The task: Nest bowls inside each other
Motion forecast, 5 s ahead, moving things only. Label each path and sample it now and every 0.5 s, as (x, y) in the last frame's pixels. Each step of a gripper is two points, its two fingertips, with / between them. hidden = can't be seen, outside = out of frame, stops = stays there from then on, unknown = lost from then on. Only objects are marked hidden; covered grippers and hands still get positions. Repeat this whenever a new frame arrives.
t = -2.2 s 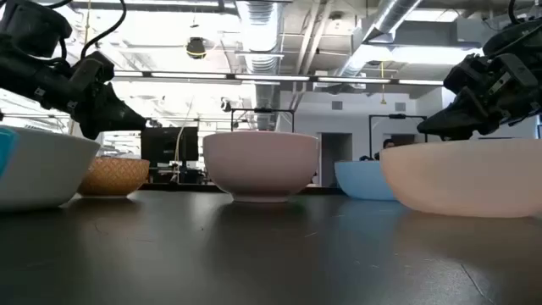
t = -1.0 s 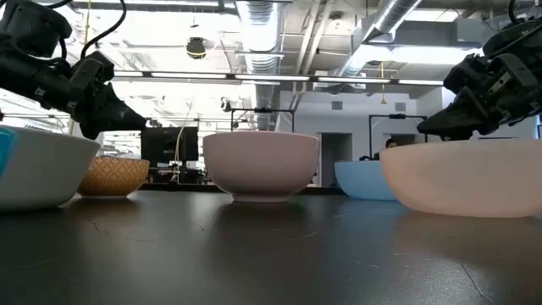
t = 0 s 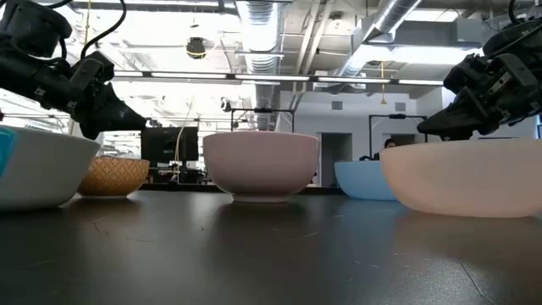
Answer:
translucent peach bowl: (470, 177) (470, 177) (470, 177) (470, 177) (470, 177) (470, 177) (450, 123) (425, 56) (346, 63) (254, 90) (260, 114)
left gripper: (146, 126)/(147, 121) (147, 119)/(148, 114) (154, 90)/(154, 85) (155, 85)/(155, 80) stops
right gripper: (418, 128)/(420, 130) (415, 116)/(418, 118) (406, 70)/(410, 72) (413, 75)/(418, 76) (443, 115)/(449, 115) (473, 155)/(480, 155) (460, 113)/(468, 115) (437, 51)/(446, 56) (377, 62)/(386, 67) (308, 91)/(317, 95) (296, 116)/(304, 119)

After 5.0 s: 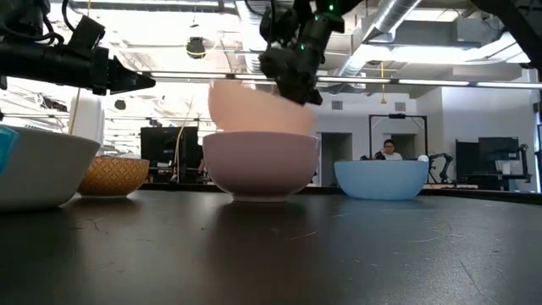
translucent peach bowl: (260, 114) (261, 131) (261, 136) (262, 142) (262, 150) stops
right gripper: (296, 116)/(304, 119) (286, 136)/(294, 137) (284, 139)/(292, 140) (281, 136)/(290, 138) (278, 129)/(288, 132) (273, 117)/(279, 121) (276, 121)/(282, 125) (279, 126)/(285, 129) (297, 130)/(301, 132) (361, 140)/(365, 139) (396, 161)/(404, 161)

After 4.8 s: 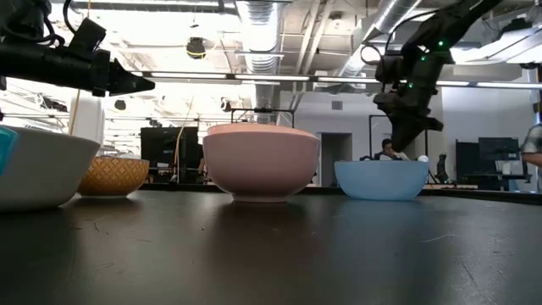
light blue bowl: (382, 180) (382, 180) (377, 168) (339, 118) (283, 78) (255, 100) (258, 110) (262, 141) (262, 141) (262, 142) (263, 136)
right gripper: (393, 152)/(399, 152) (400, 176)/(412, 176) (400, 168)/(406, 169) (369, 120)/(375, 122) (320, 84)/(326, 86) (298, 105)/(305, 108) (290, 117)/(296, 119) (282, 132)/(290, 134) (281, 135)/(288, 137) (280, 138)/(287, 140) (279, 131)/(285, 133)

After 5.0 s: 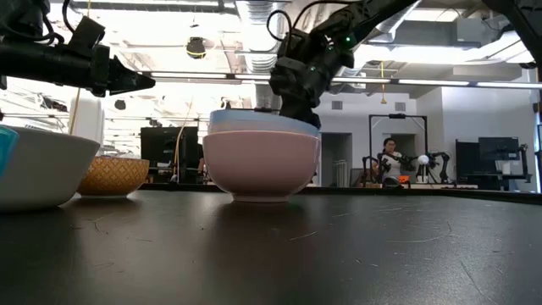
white bowl: (31, 168) (31, 168) (31, 168) (31, 168) (31, 168) (31, 168) (31, 168) (31, 168) (31, 168) (33, 165) (44, 152)
right gripper: (279, 131)/(285, 133) (238, 105)/(243, 106) (227, 106)/(231, 107) (224, 115)/(229, 117) (227, 123)/(232, 125) (241, 127)/(246, 129) (193, 66)/(196, 68) (146, 92)/(144, 89) (98, 119)/(91, 110) (57, 143)/(48, 128) (41, 160)/(49, 140)

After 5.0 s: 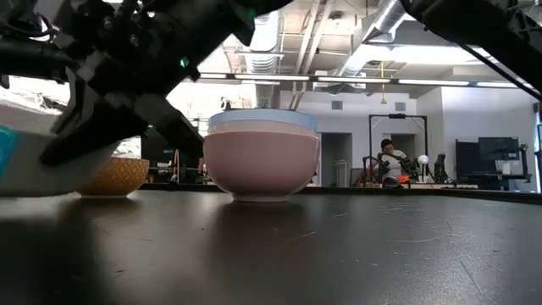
white bowl: (44, 152) (168, 39) (255, 96) (258, 100) (262, 104) (264, 108) (258, 108) (261, 105) (260, 121) (260, 129) (260, 130)
left gripper: (154, 83)/(154, 79) (155, 82)/(155, 78) (156, 81)/(156, 77) (156, 84)/(156, 80) (155, 87)/(155, 83) (155, 89)/(155, 85) (155, 89)/(155, 85) (155, 89)/(155, 85) (155, 89)/(155, 85) (155, 89)/(155, 85) (150, 106)/(150, 102)
right gripper: (41, 160)/(49, 140) (194, 10)/(196, 0) (265, 87)/(263, 80) (266, 92)/(266, 84) (267, 97)/(268, 88) (268, 101)/(270, 91) (263, 103)/(266, 92) (264, 83)/(261, 78) (261, 98)/(264, 95) (272, 66)/(270, 62) (289, 34)/(285, 30)

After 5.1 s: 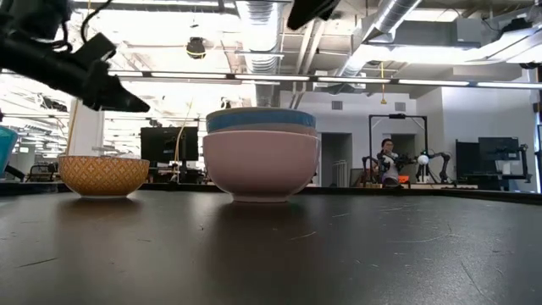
orange patterned bowl: (103, 176) (103, 176) (103, 176) (103, 176) (103, 176) (102, 169) (108, 109) (171, 62) (251, 93) (267, 101) (284, 99)
left gripper: (148, 110)/(149, 107) (159, 142)/(162, 139) (146, 142)/(149, 139) (143, 132)/(146, 129) (141, 123)/(143, 120) stops
right gripper: (292, 29)/(288, 25) (261, 45)/(261, 41) (146, 99)/(143, 95) (124, 130)/(122, 124) (107, 160)/(107, 151) (108, 174)/(111, 159) (108, 118)/(114, 106) (177, 60)/(180, 52) (255, 93)/(258, 84) (269, 103)/(272, 93) (285, 99)/(287, 88)

